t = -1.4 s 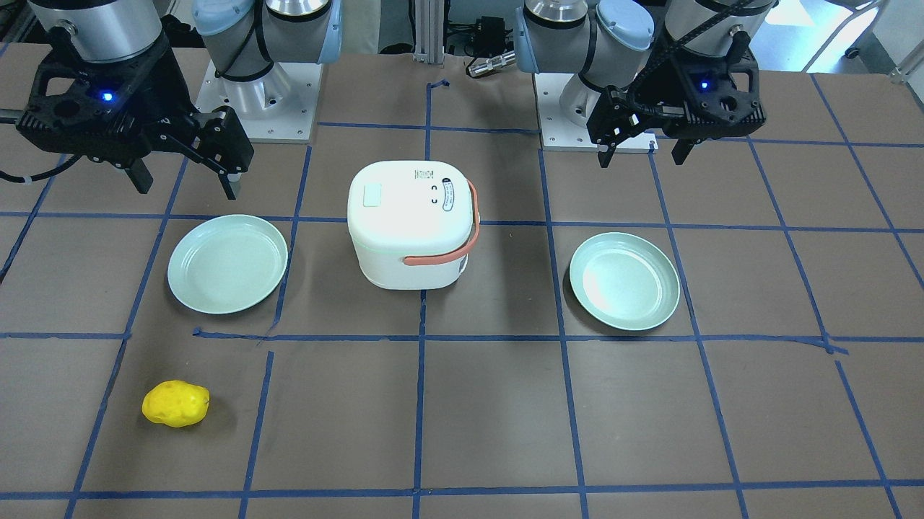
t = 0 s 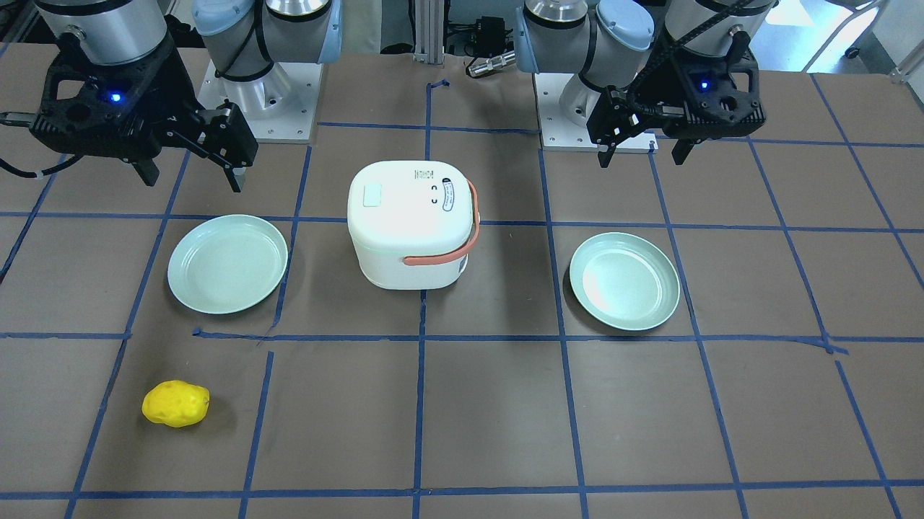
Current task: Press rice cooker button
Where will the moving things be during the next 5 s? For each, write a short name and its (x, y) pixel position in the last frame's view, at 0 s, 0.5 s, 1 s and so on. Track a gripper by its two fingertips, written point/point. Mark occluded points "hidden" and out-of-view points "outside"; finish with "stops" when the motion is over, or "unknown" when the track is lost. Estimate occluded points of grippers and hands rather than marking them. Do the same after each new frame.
robot's right gripper: (237, 186)/(157, 179) (238, 186)/(163, 180) (227, 194)/(210, 193) (243, 196)/(234, 195) (292, 203)/(291, 203) (344, 209)/(344, 209) (365, 204)/(364, 203) (369, 197)/(369, 196) (370, 197)/(370, 197) (376, 201)/(349, 199) (318, 196)/(247, 193)

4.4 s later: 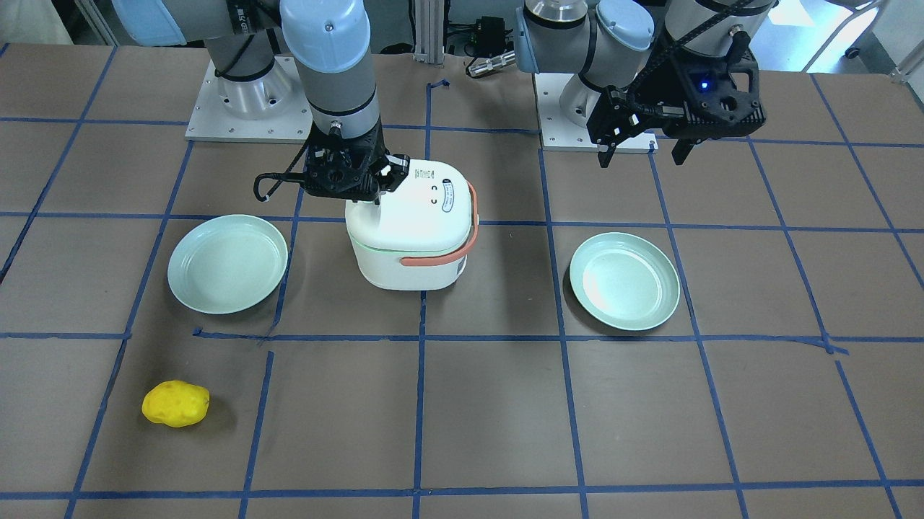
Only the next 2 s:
robot's right gripper: (376, 200)/(357, 198) (345, 198)/(283, 195) (249, 196)/(171, 195) (222, 199)/(142, 197) (208, 207)/(124, 203)

